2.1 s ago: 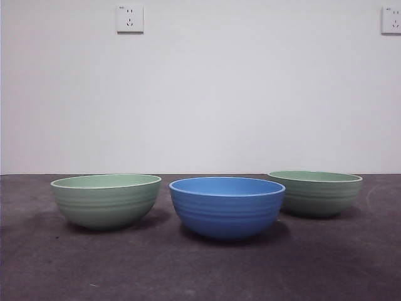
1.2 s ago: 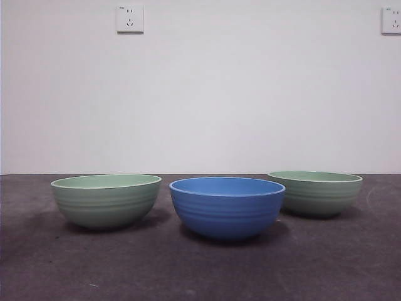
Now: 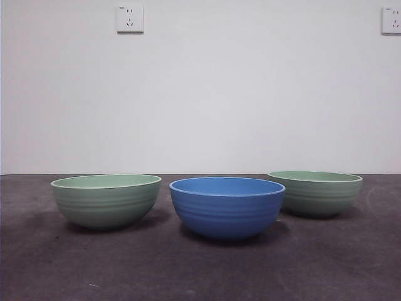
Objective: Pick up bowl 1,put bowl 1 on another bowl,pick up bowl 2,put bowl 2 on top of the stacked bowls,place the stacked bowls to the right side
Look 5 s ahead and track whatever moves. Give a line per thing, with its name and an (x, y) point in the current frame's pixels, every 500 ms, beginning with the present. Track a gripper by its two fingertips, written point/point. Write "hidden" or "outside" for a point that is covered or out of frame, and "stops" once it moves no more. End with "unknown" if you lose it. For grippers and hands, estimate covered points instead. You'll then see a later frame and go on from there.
green ribbed bowl: (315, 194) (315, 194) (315, 194) (315, 194) (315, 194) (315, 183) (292, 123) (245, 147) (227, 183) (220, 191) (222, 193)
right gripper: outside (371, 68)/(400, 87) (341, 146)/(395, 163) (337, 178)/(377, 191) (348, 187)/(360, 192) (350, 184)/(359, 185) (329, 122)/(338, 125) (283, 144)/(293, 147) (263, 177)/(279, 180) (252, 170)/(280, 176) (271, 99)/(299, 110)

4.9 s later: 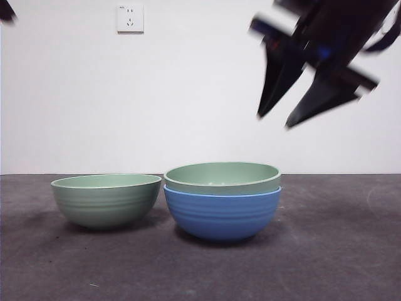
green ribbed bowl: (106, 201) (106, 201) (106, 201) (104, 200) (132, 147) (188, 134) (217, 173) (221, 179) (221, 179) (221, 179) (224, 175)
left gripper: (13, 21)/(0, 47) (74, 123)/(22, 146) (84, 173)/(40, 186) (76, 192)/(52, 195) (94, 140)/(81, 140) (148, 126)/(137, 126) (184, 160)/(162, 161) (198, 164)/(160, 169) outside outside outside
right gripper: (259, 117)/(287, 127) (315, 28)/(345, 45) (345, 9)/(373, 27) (362, 8)/(391, 24) (367, 12)/(395, 27) (367, 12)/(396, 27) (367, 13)/(397, 27) (335, 48)/(376, 66) (249, 135)/(316, 162) (250, 179)/(284, 201) (264, 184)/(283, 193)

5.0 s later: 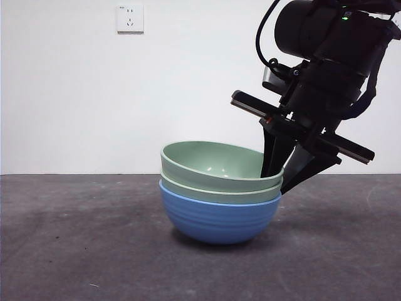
green ribbed bowl: (221, 194) (280, 158) (317, 177) (318, 180) (315, 181) stops
green ribbed bowl: (221, 176) (281, 144) (317, 165) (319, 168) (314, 171) stops
blue ribbed bowl: (220, 209) (278, 172) (316, 192) (318, 193) (315, 194) stops
right gripper: (262, 186)/(281, 194) (314, 156)/(330, 164) (349, 176)/(365, 184) (344, 182)/(367, 197) (348, 101)/(387, 118) outside outside outside outside outside outside

